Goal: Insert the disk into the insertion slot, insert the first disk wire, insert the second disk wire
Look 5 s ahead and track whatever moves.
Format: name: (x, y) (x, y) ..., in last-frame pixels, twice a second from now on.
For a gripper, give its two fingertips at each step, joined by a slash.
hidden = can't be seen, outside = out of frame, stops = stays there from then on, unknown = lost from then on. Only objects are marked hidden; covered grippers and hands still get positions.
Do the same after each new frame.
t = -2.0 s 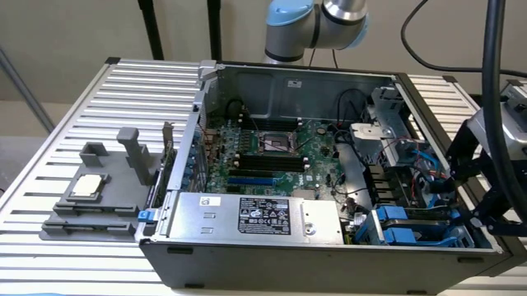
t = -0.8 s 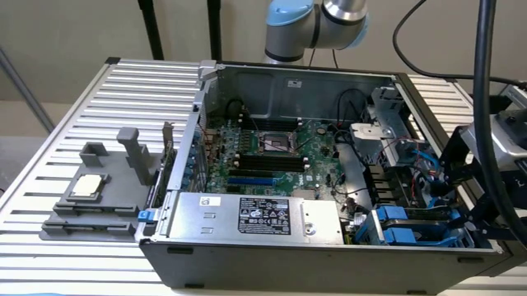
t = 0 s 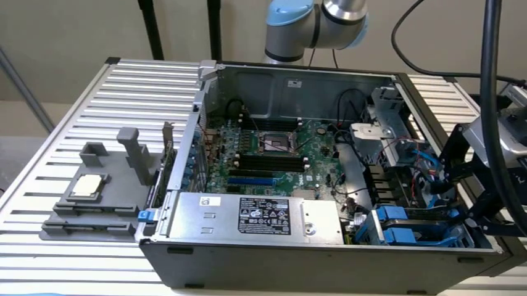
disk power cable with black connector: (428, 186) (428, 186) (428, 186) (428, 186) (428, 186) (428, 186) (425, 184) (420, 182) stops
gripper: (438, 192)/(454, 220) (438, 192)/(454, 219) (439, 195)/(452, 217) (440, 198)/(449, 214) (440, 199)/(448, 213) (443, 203)/(446, 208) (437, 200)/(440, 204) (426, 198)/(428, 203) (419, 197)/(421, 202) (421, 198)/(423, 203) (423, 201)/(426, 206)

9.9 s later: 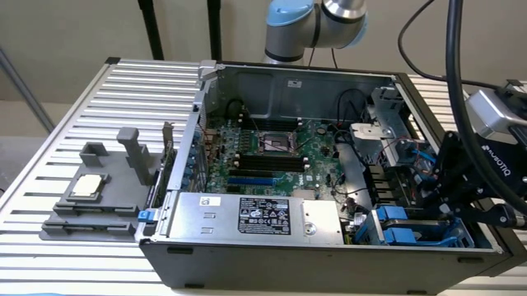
disk power cable with black connector: (420, 184) (419, 184) (419, 183) (419, 183) (419, 184) (418, 184) (418, 184) (420, 185) (417, 185) (413, 184) (409, 183)
gripper: (426, 206)/(428, 211) (426, 205)/(428, 209) (426, 205)/(428, 209) (426, 206)/(427, 210) (425, 206)/(427, 211) (424, 207)/(426, 212) (424, 208)/(426, 212) (424, 208)/(426, 212) (430, 199)/(434, 209) (425, 196)/(429, 206) (408, 195)/(412, 205)

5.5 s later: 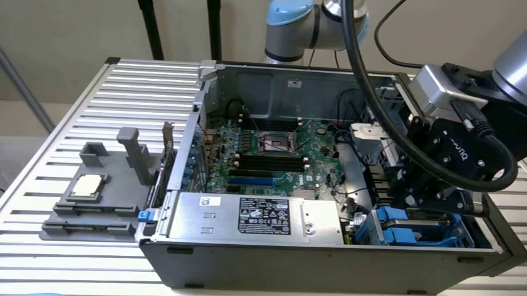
disk power cable with black connector: (405, 183) (406, 181) (406, 180) (406, 179) (407, 178) (414, 179) (422, 180) (428, 181) stops
gripper: (394, 194)/(398, 204) (393, 194)/(397, 204) (393, 194)/(396, 204) (393, 194)/(396, 204) (394, 190)/(397, 199) (403, 182)/(406, 192) (413, 174)/(417, 183) (423, 173)/(428, 183) (427, 176)/(432, 185) stops

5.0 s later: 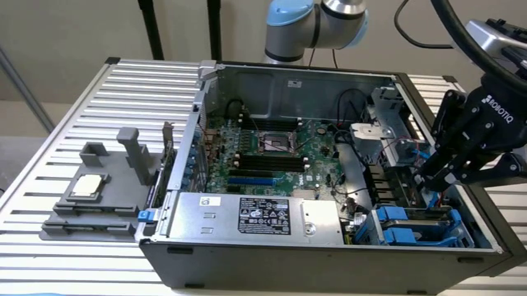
gripper: (426, 173)/(434, 187) (426, 173)/(434, 187) (425, 174)/(433, 188) (424, 174)/(432, 188) (424, 176)/(429, 184) (425, 177)/(428, 182) (420, 177)/(422, 181) (413, 178)/(414, 183) (412, 181)/(414, 185) (416, 185)/(418, 189) (418, 193)/(420, 197)

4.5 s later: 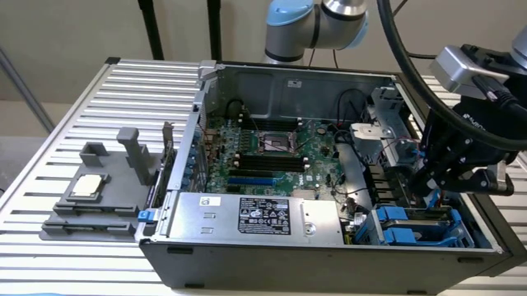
gripper: (416, 185)/(418, 189) (418, 193)/(420, 197) (418, 197)/(420, 202) (418, 198)/(420, 203) (417, 201)/(419, 206) stops

